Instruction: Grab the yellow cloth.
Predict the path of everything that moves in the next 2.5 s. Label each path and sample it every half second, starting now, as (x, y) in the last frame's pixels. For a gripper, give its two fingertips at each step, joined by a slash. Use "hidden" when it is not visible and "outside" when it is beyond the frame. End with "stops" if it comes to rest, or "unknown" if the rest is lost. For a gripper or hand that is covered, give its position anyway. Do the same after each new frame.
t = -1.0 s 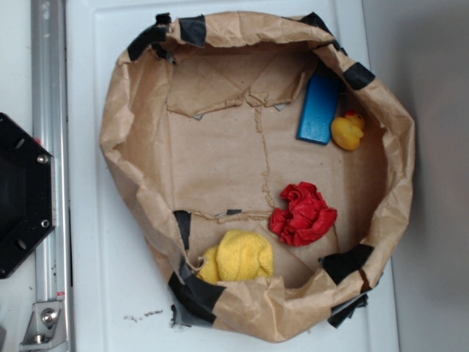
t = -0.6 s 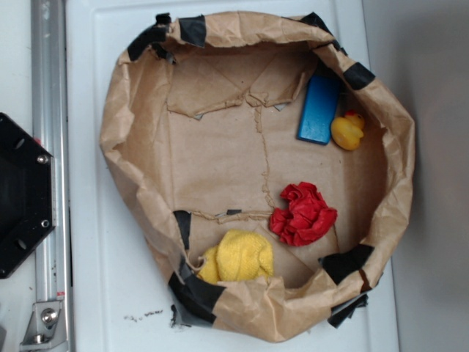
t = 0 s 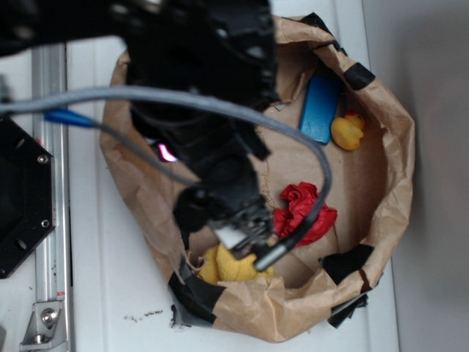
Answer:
yellow cloth: (237, 260) (243, 267) (248, 274) (248, 268) (254, 235) (233, 155)
black robot gripper: (174, 160)/(262, 153) (192, 212)/(267, 203) (209, 264)/(272, 254) (210, 278)/(259, 263) (225, 243)/(245, 227) (199, 163)/(213, 143)

